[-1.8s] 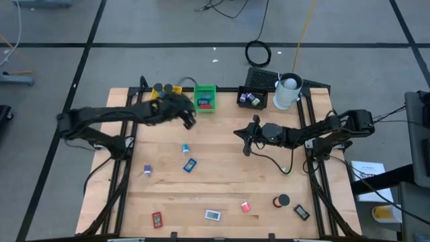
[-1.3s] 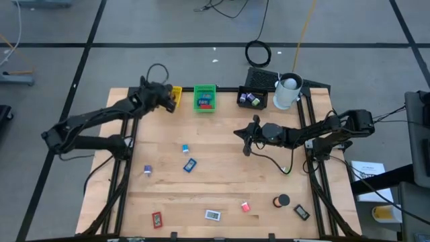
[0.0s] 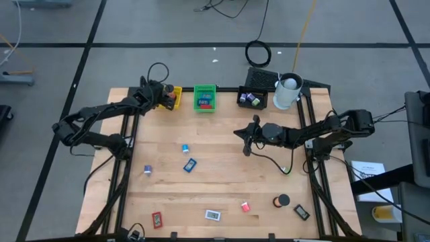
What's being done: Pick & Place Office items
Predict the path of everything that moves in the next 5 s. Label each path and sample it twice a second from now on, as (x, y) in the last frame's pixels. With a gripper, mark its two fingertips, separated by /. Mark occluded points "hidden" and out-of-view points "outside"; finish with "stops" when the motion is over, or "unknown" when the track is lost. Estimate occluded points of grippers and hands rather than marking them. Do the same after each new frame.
robot's left gripper: (160, 93)/(168, 96) (160, 93)/(170, 98) (156, 87)/(169, 92) (170, 101)/(173, 104) (184, 132)/(184, 132) (183, 139)/(184, 140) (187, 141)/(187, 142) stops
robot's right gripper: (233, 131)/(233, 131) (233, 131)/(233, 131) (233, 132)/(233, 131) (233, 132)/(233, 131) (232, 138)/(232, 138) (232, 150)/(232, 150) (248, 157)/(249, 155) (287, 163)/(292, 157) (282, 172)/(288, 164) (286, 171)/(289, 166) (259, 146)/(262, 142)

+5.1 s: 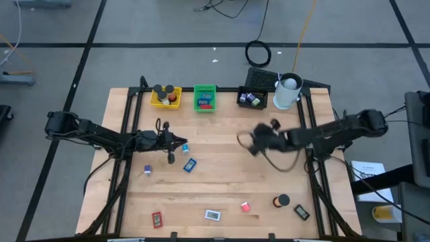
robot's right gripper: (251, 134)/(254, 130) (244, 96)/(248, 93) (245, 101)/(249, 97) (245, 99)/(249, 95) (248, 101)/(252, 97) (246, 99)/(253, 93) (251, 100)/(253, 98) (252, 126)/(252, 126) (272, 155)/(272, 155) (292, 177)/(292, 177) (297, 198)/(299, 195)

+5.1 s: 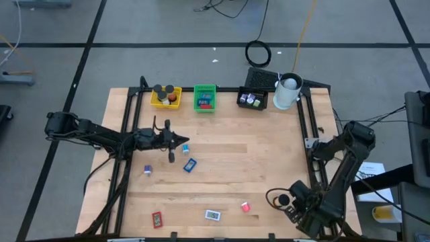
robot's right gripper: (299, 200)/(302, 197) (301, 207)/(309, 201) (296, 208)/(304, 201) (296, 211)/(304, 204) (299, 214)/(309, 208) (299, 219)/(309, 212) (299, 220)/(309, 213) (298, 217)/(308, 210) (299, 215)/(306, 210) (301, 213)/(306, 208) (302, 187)/(308, 183)

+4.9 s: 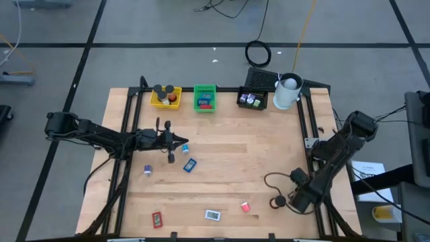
black rectangular digital timer: hidden hidden hidden hidden (225, 134) (226, 135) (226, 136) (223, 129) (217, 118) hidden hidden
robot's left gripper: (189, 140)/(189, 141) (189, 140)/(189, 141) (189, 140)/(189, 141) (189, 140)/(189, 141) (189, 140)/(189, 142) (188, 137)/(189, 138) (185, 134)/(186, 135) stops
robot's right gripper: (305, 191)/(310, 187) (286, 169)/(292, 165) (241, 144)/(244, 139) (221, 137)/(223, 130) (225, 135)/(230, 126) (226, 139)/(230, 131) (225, 139)/(228, 134) (223, 133)/(226, 128) (208, 100)/(211, 95) (204, 95)/(207, 90) (205, 94)/(208, 89)

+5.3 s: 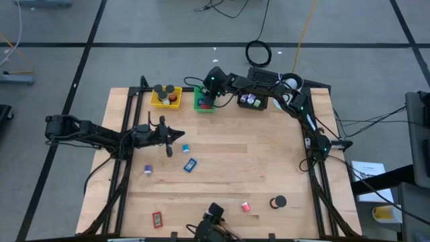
small purple bottle with white cap: (148, 170) (148, 170) (148, 170) (148, 170) hidden hidden hidden hidden hidden hidden (194, 150)
robot's left gripper: (185, 133)/(185, 134) (185, 133)/(185, 134) (185, 134)/(185, 135) (187, 139)/(188, 140) (180, 149)/(180, 150) (154, 163)/(155, 164) (146, 169)/(153, 173) (143, 168)/(152, 176) (148, 167)/(154, 173) (152, 169)/(155, 174) (195, 147)/(197, 153)
robot's right gripper: (204, 94)/(208, 89) (203, 92)/(206, 88) (204, 109)/(204, 108) (229, 123)/(229, 123) (238, 125)/(238, 125) (238, 127)/(238, 126) stops

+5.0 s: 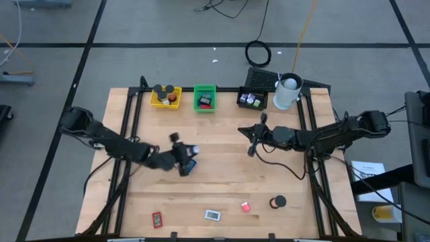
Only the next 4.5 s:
small purple bottle with white cap: (194, 150) (210, 127) (212, 127) (213, 128) (214, 128) (214, 128) hidden hidden hidden (248, 98)
robot's left gripper: (195, 147)/(197, 153) (211, 123)/(213, 129) (215, 125)/(217, 131) (215, 125)/(217, 131) (216, 126)/(218, 131) (214, 124)/(217, 132) (203, 120)/(206, 128) (202, 120)/(203, 123) (202, 120)/(203, 123) (204, 128)/(205, 132)
robot's right gripper: (238, 129)/(238, 129) (231, 131)/(233, 127) (218, 129)/(224, 123) (213, 129)/(218, 122) (211, 130)/(216, 124) (212, 129)/(215, 126) (231, 107)/(235, 104) (245, 91)/(249, 89) (243, 94)/(250, 91) (234, 109)/(236, 107)

